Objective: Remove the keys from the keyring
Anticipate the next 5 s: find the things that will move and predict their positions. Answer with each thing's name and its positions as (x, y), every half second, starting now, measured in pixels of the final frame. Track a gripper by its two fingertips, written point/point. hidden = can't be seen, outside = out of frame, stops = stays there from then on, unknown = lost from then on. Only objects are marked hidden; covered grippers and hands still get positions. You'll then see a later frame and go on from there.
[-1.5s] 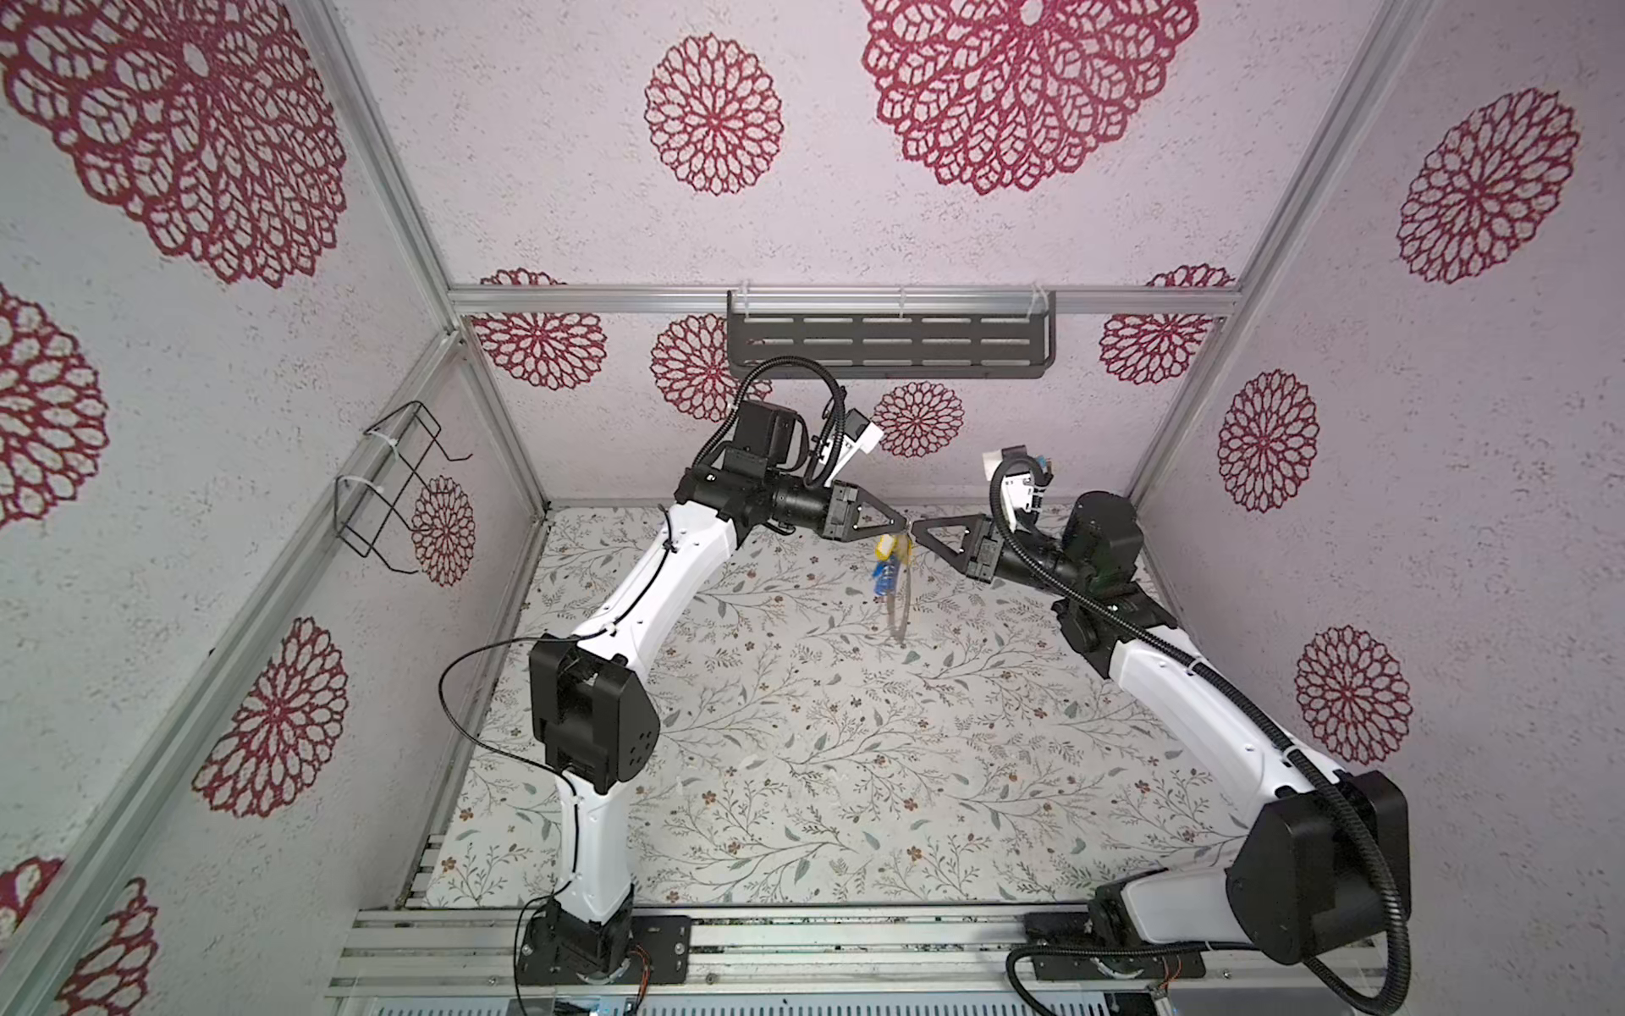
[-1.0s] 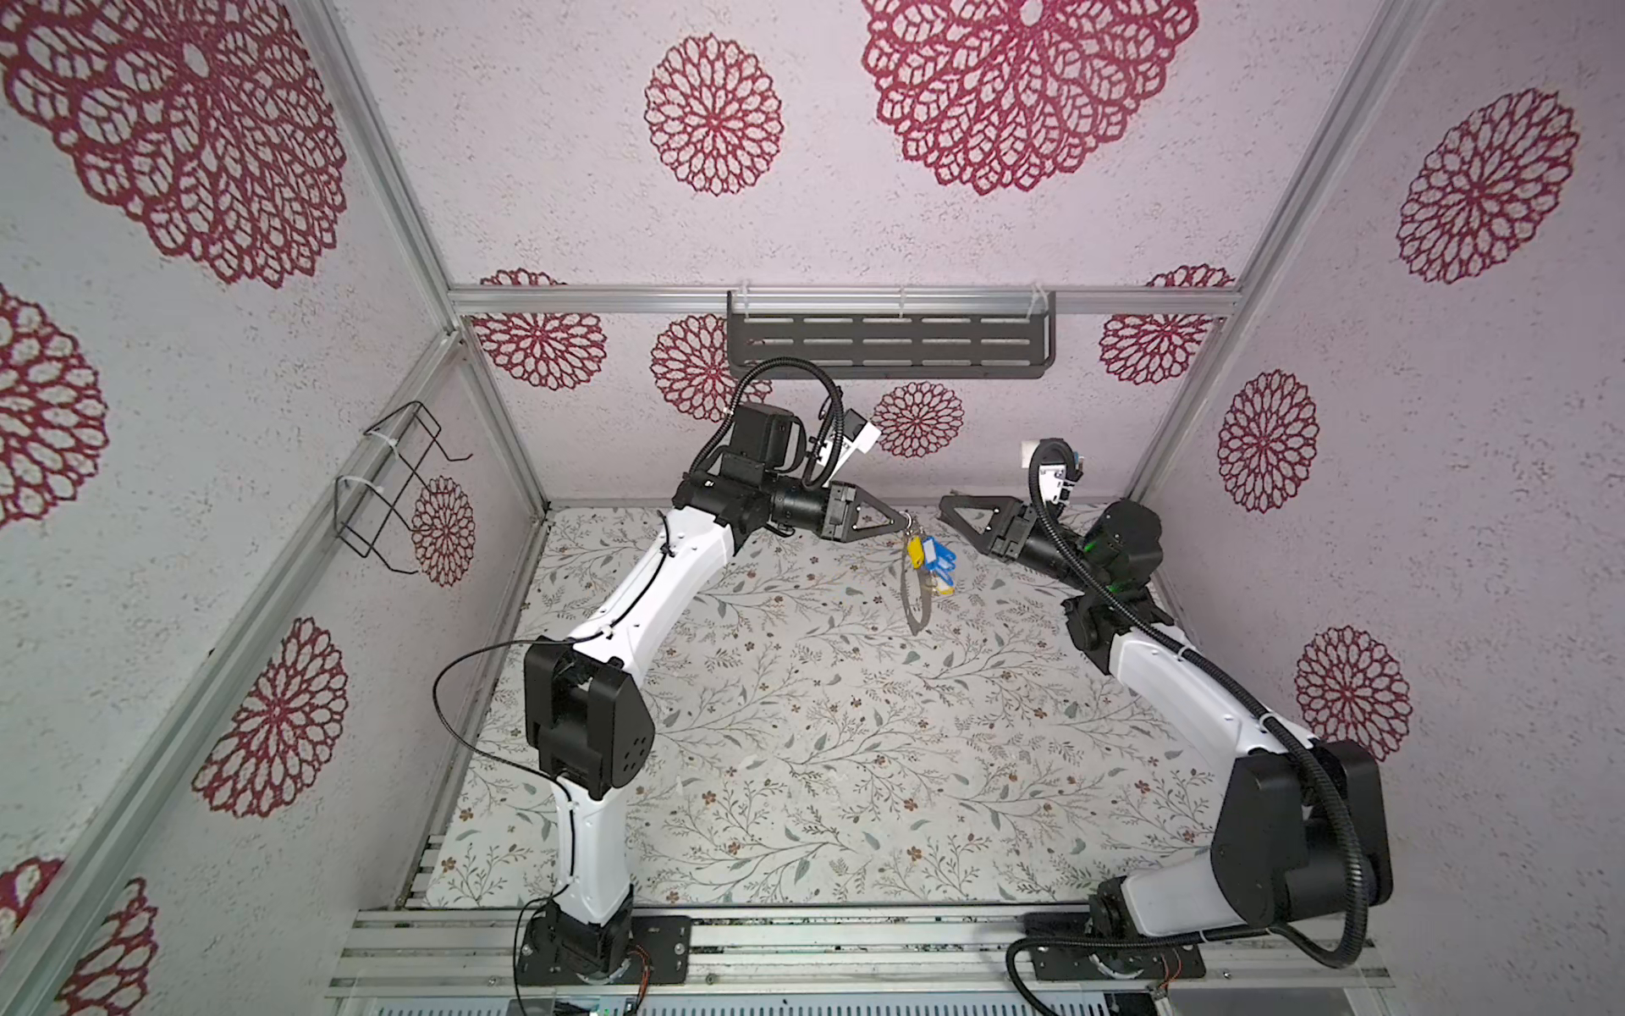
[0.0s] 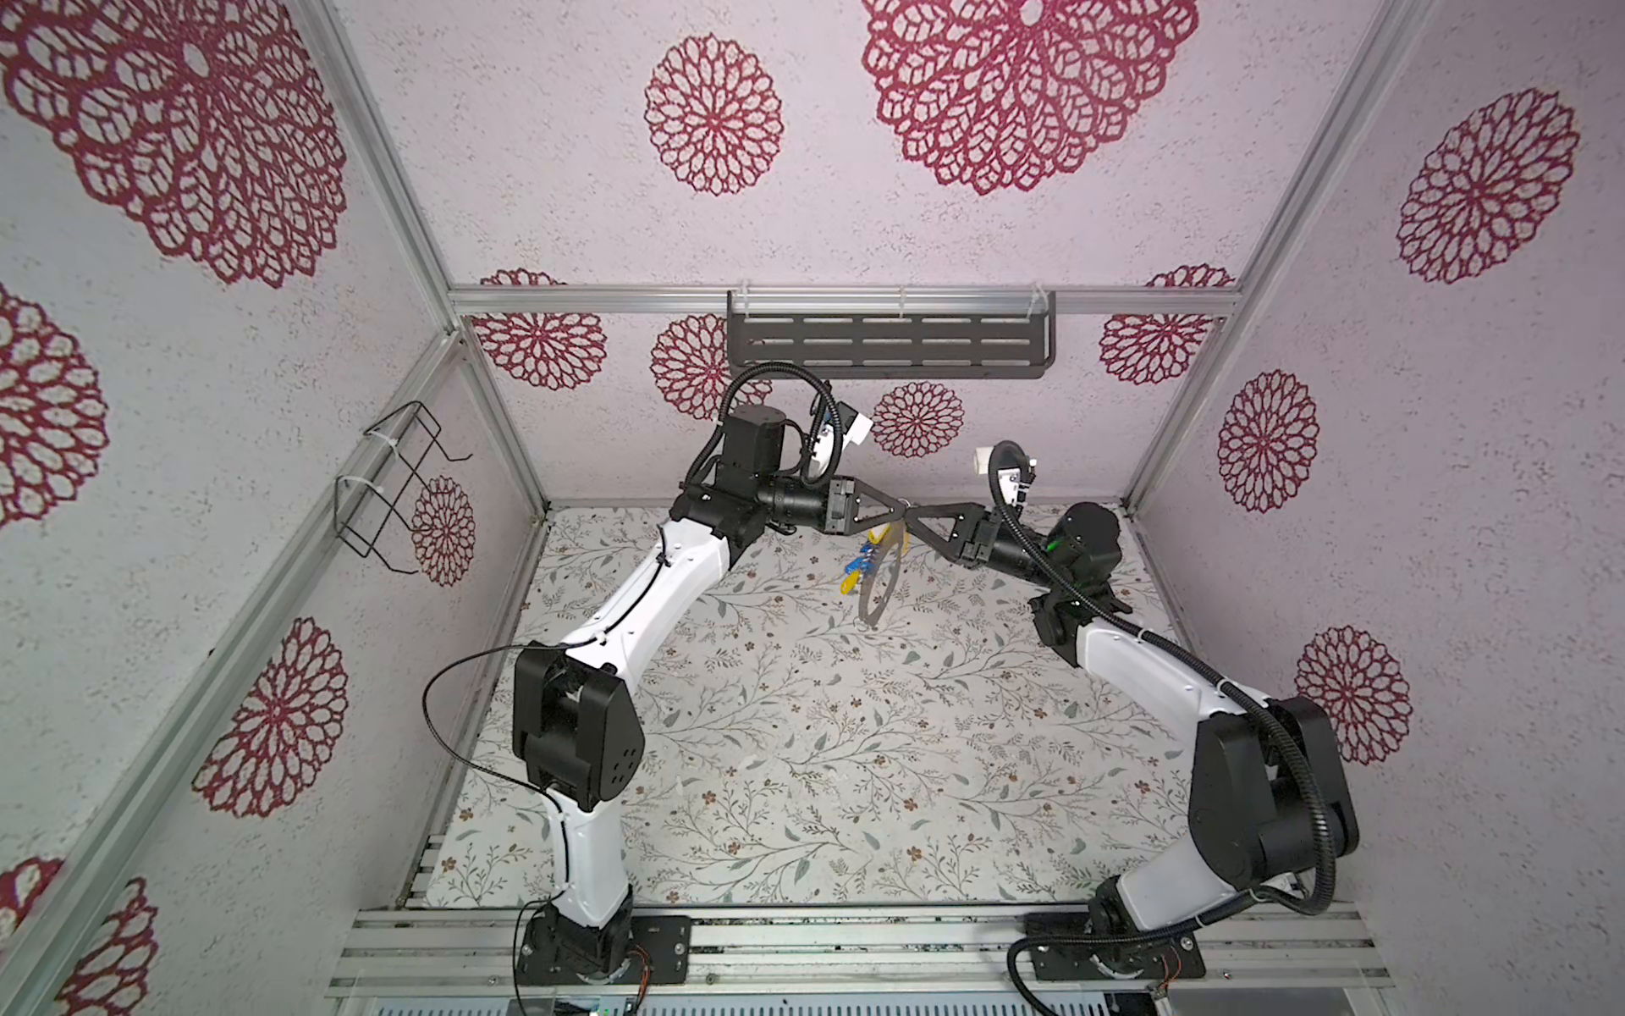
metal keyring with blue and yellow tagged keys: (878, 569) (878, 568) (878, 567) (893, 558) (900, 560) (912, 569) (918, 586) (896, 594) (929, 551) (911, 574) (904, 575)
robot's left gripper: (905, 512)/(905, 512) (902, 515)/(902, 515) (903, 516)/(903, 516) (903, 518)/(903, 518) (902, 519)/(902, 519) (907, 529)/(907, 529) (914, 536)/(914, 536) (912, 547)/(914, 548) (850, 523)/(863, 524) (770, 494)/(824, 494) (722, 485)/(783, 485)
robot's right gripper: (905, 513)/(904, 515) (904, 517)/(904, 519) (911, 553)/(928, 548) (886, 550)/(912, 540) (900, 544)/(903, 542) (918, 562)/(920, 561) (922, 544)/(924, 544) (928, 555)/(930, 554) (939, 530)/(941, 529) (928, 532)/(930, 531) (914, 544)/(916, 543)

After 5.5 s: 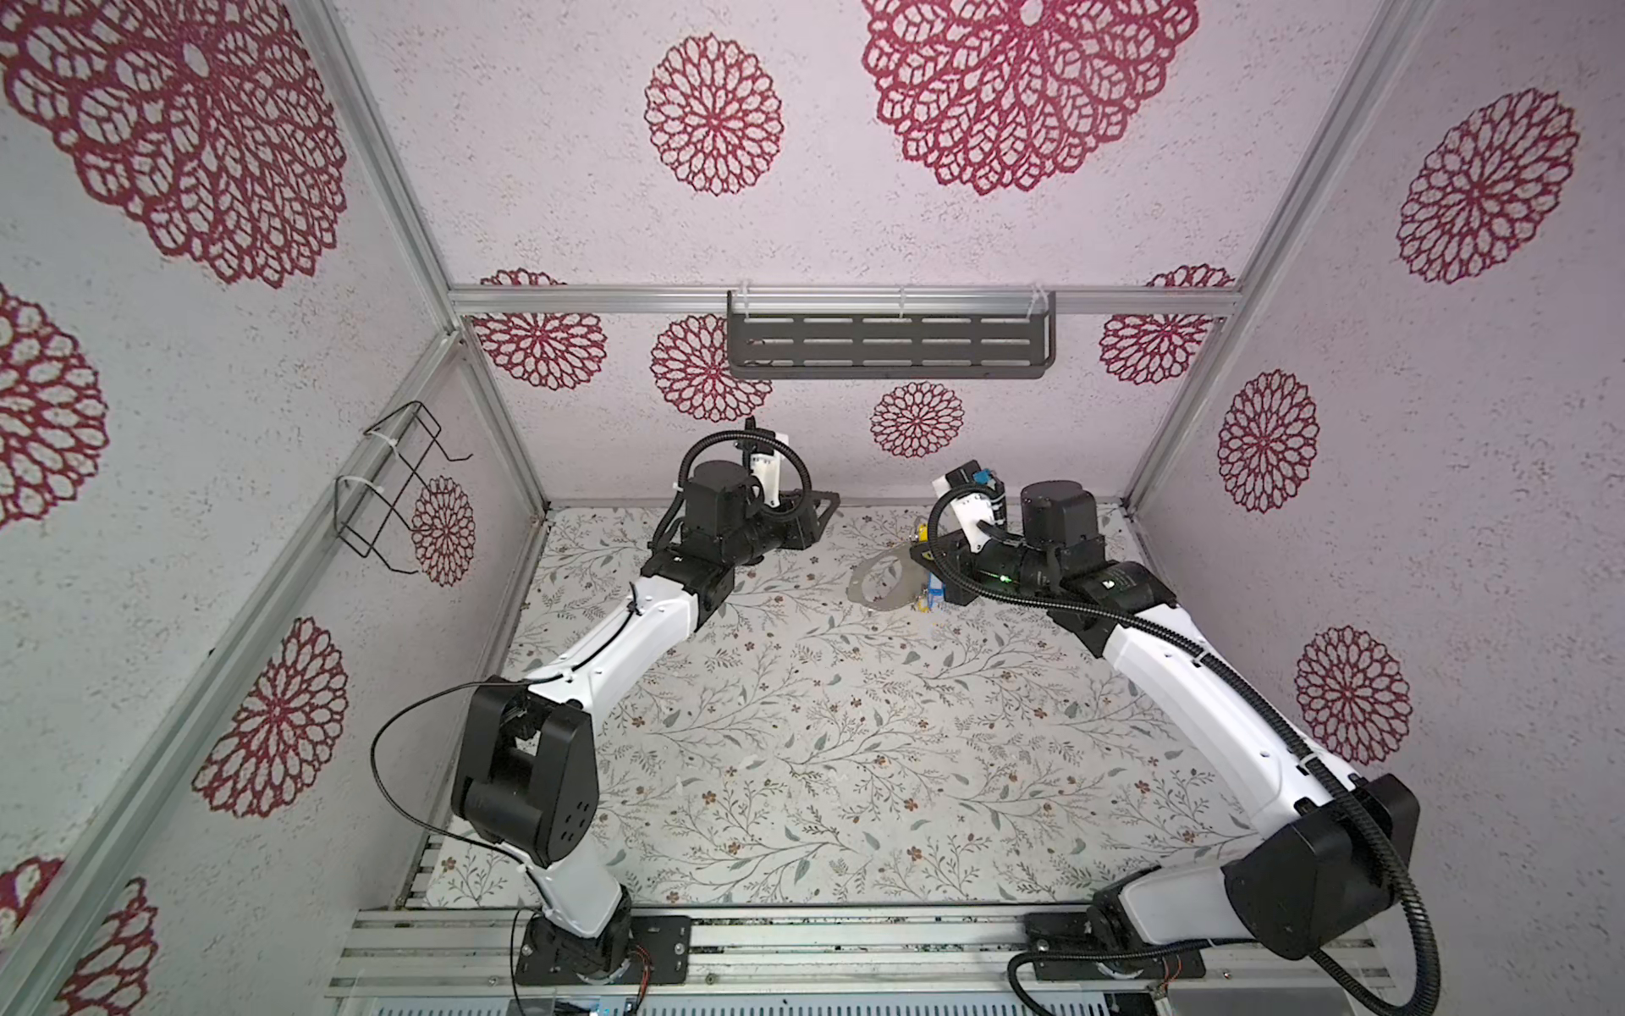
metal keyring with blue and yellow tagged keys: (896, 577) (901, 577) (905, 575) (909, 573) (913, 570) (911, 578) (906, 592) (881, 596) (866, 604) (878, 609) (877, 612)
robot's left gripper: (820, 500)/(838, 499) (890, 515)/(895, 515) (905, 524)/(913, 524) (915, 525)/(922, 526) (919, 525)/(921, 525) (916, 527)/(916, 527) (898, 536)/(898, 536) (873, 543)/(874, 543) (867, 560)/(868, 560) (884, 557)/(884, 557) (807, 544)/(831, 544)
robot's right gripper: (913, 552)/(915, 551) (922, 552)/(923, 551) (921, 545)/(923, 544) (919, 549)/(920, 548) (917, 538)/(919, 537) (921, 543)/(922, 542) (913, 555)/(914, 554) (881, 559)/(882, 559) (881, 577)/(883, 577) stops

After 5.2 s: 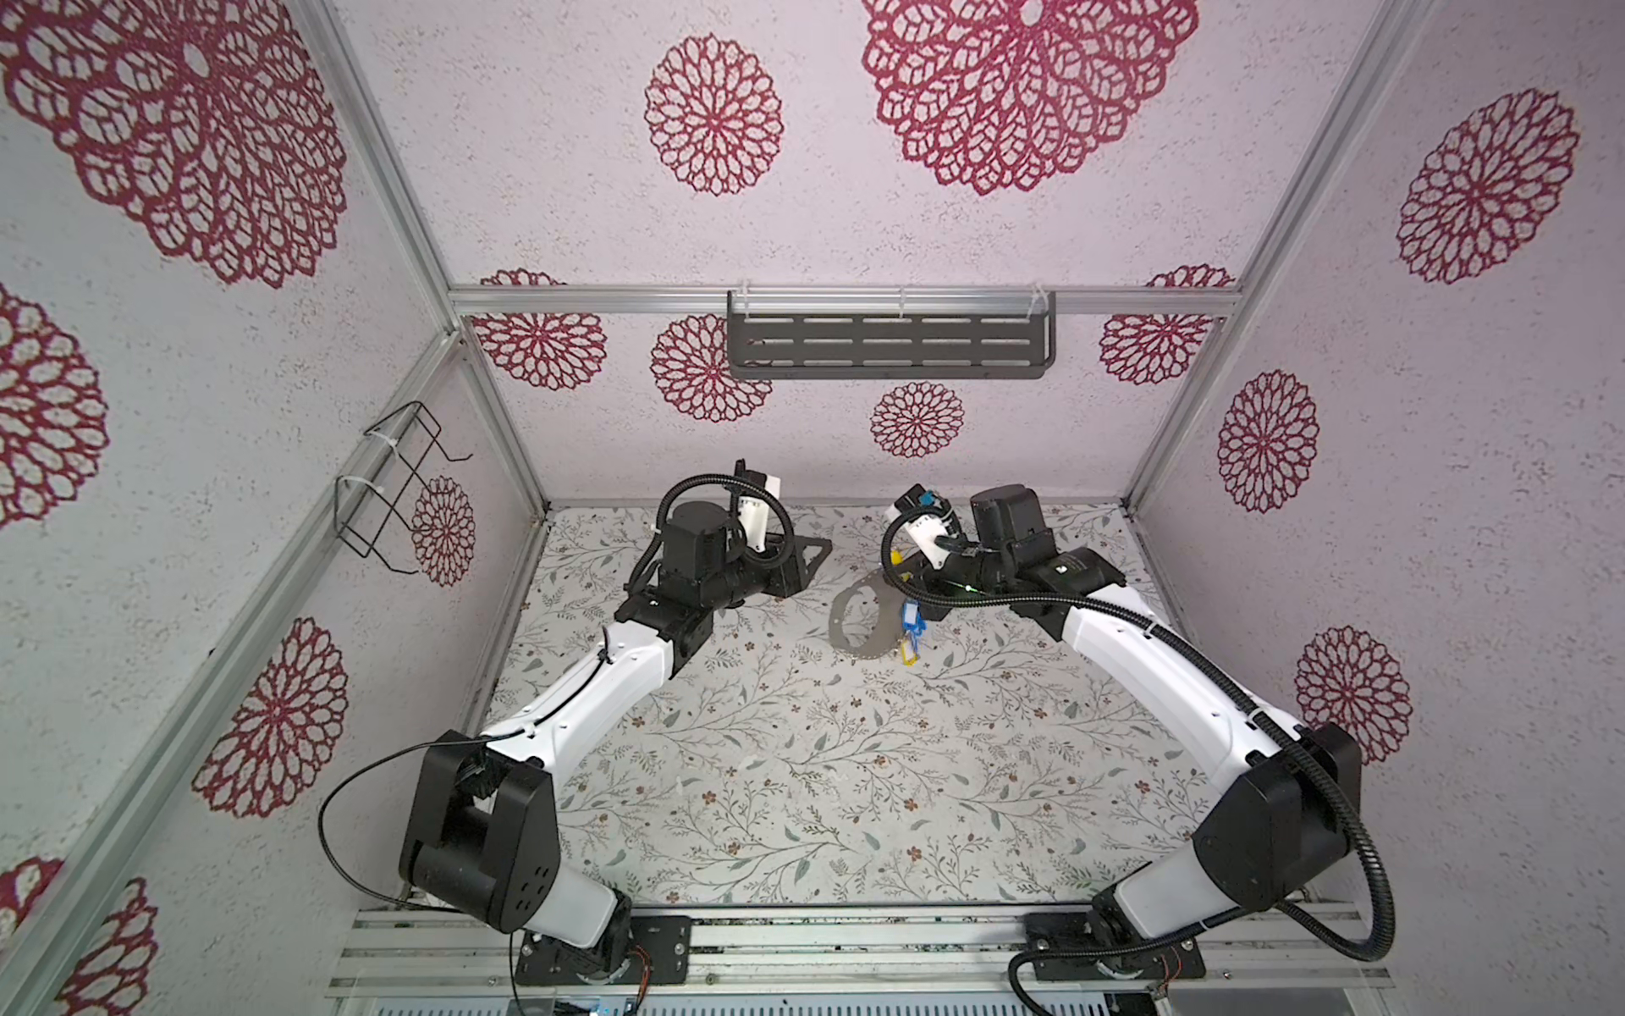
robot's left gripper: (807, 543)/(830, 547) (848, 568)/(866, 581) (872, 568)/(887, 581) (880, 570)/(886, 575) (879, 564)/(879, 564) (846, 561)/(856, 572) (841, 545)/(847, 559) (878, 572)/(882, 587) (879, 567)/(883, 587) (880, 577)/(881, 580) (875, 570)/(875, 571)

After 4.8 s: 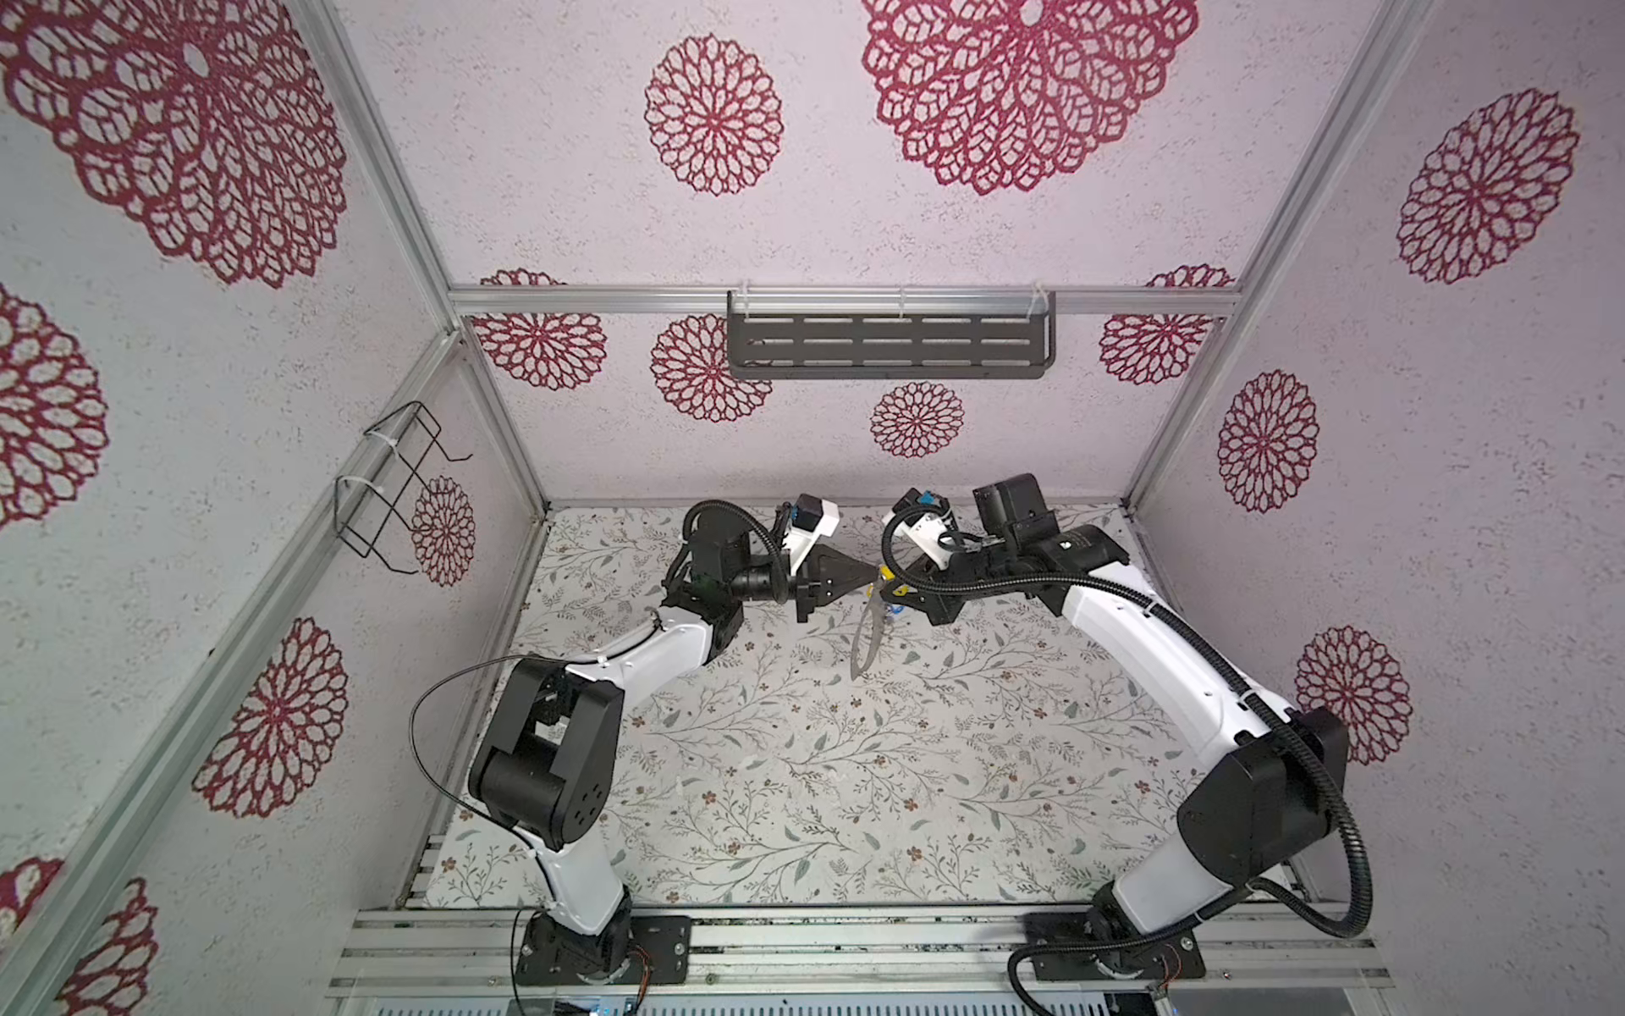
robot's left gripper: (877, 575)/(877, 576) (871, 559)/(871, 559) (874, 563)/(875, 563) (880, 544)/(880, 544) (878, 547)/(879, 547) (878, 551)/(879, 551) (875, 551)/(875, 551) (877, 550)/(877, 550) (875, 549)/(876, 549) (861, 543)/(872, 548) (805, 544)/(825, 547)
robot's right gripper: (883, 595)/(884, 594) (875, 573)/(892, 560) (920, 554)/(930, 550) (889, 556)/(891, 554) (894, 550)/(895, 549) (889, 541)/(890, 540) (897, 547)/(899, 545) (881, 553)/(882, 552) (878, 552)/(878, 552) (875, 592)/(875, 592) (878, 594)/(878, 594)

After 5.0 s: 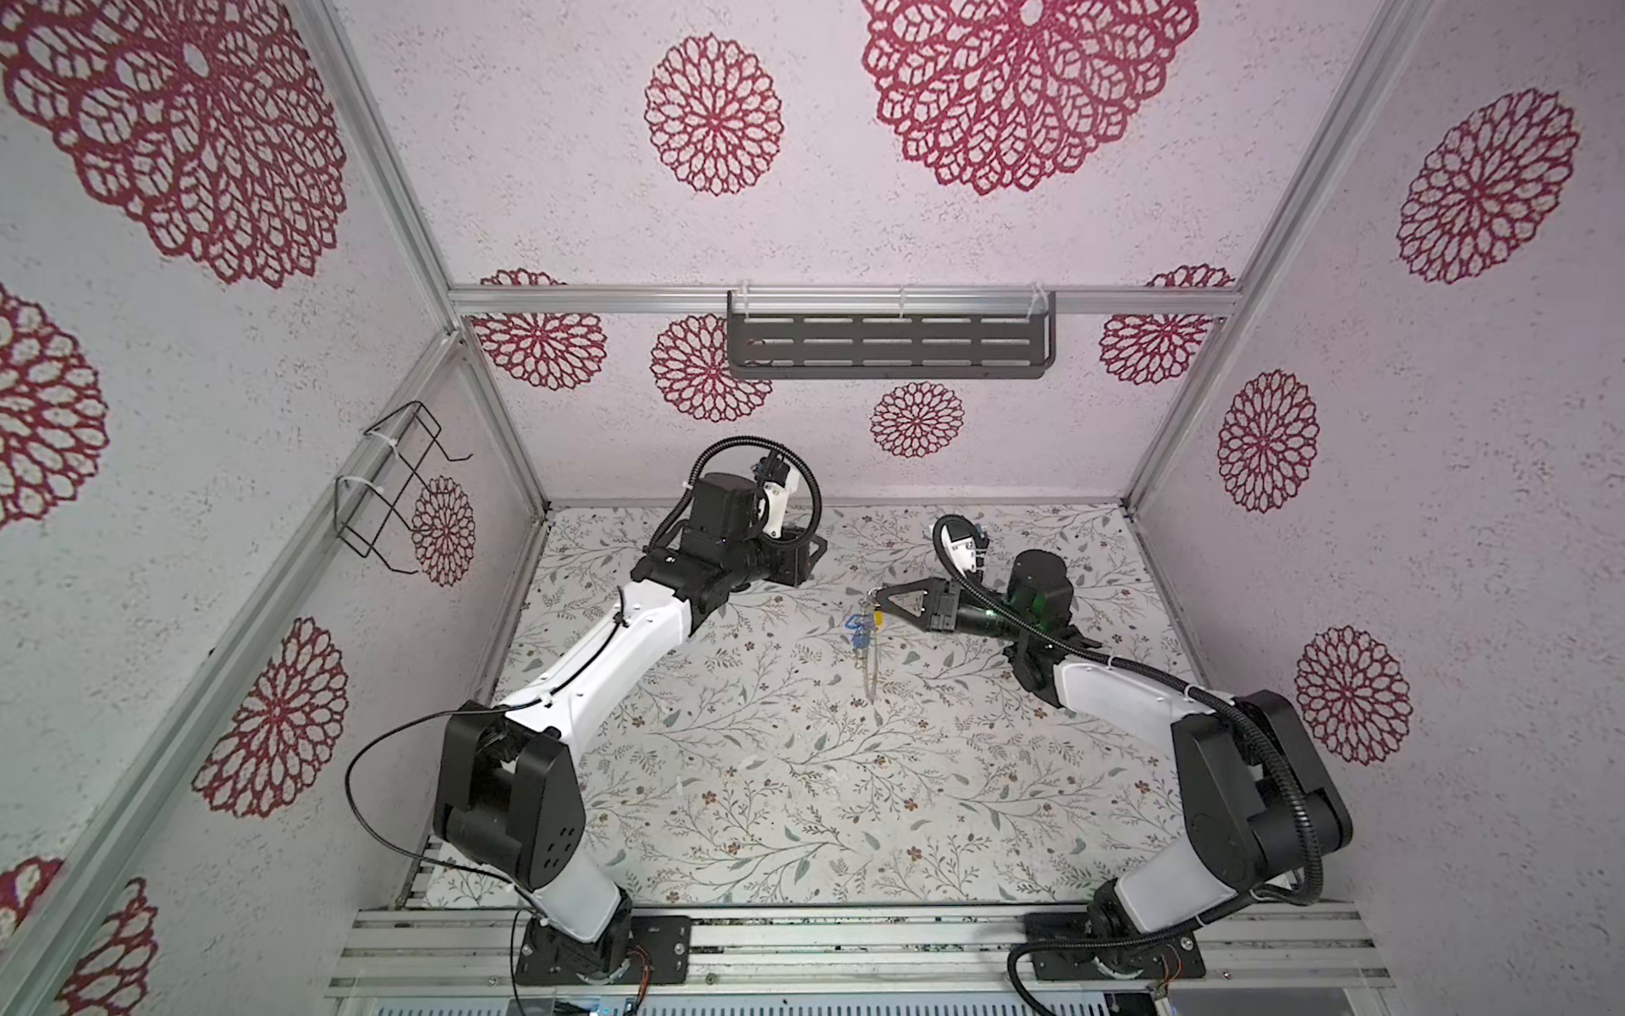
metal keyring with blue and yellow tagged keys: (868, 648) (872, 630) (874, 618) (875, 610) (875, 606) (873, 615) (878, 610) (887, 607) (880, 623) (879, 614) (887, 608)
robot's left gripper: (806, 544)/(827, 547) (845, 571)/(855, 567) (869, 554)/(874, 552) (873, 545)/(877, 544) (877, 550)/(877, 550) (875, 559)/(875, 558) (867, 569)/(868, 569) (877, 568)/(878, 568) stops
robot's right gripper: (878, 595)/(878, 595) (880, 571)/(880, 572) (882, 560)/(882, 560) (881, 550)/(881, 551) (879, 551)/(879, 551) (877, 560)/(878, 560) (876, 572)/(879, 572) (935, 556)/(949, 553) (890, 590)/(909, 578) (898, 587)/(923, 574) (923, 549)/(927, 549)

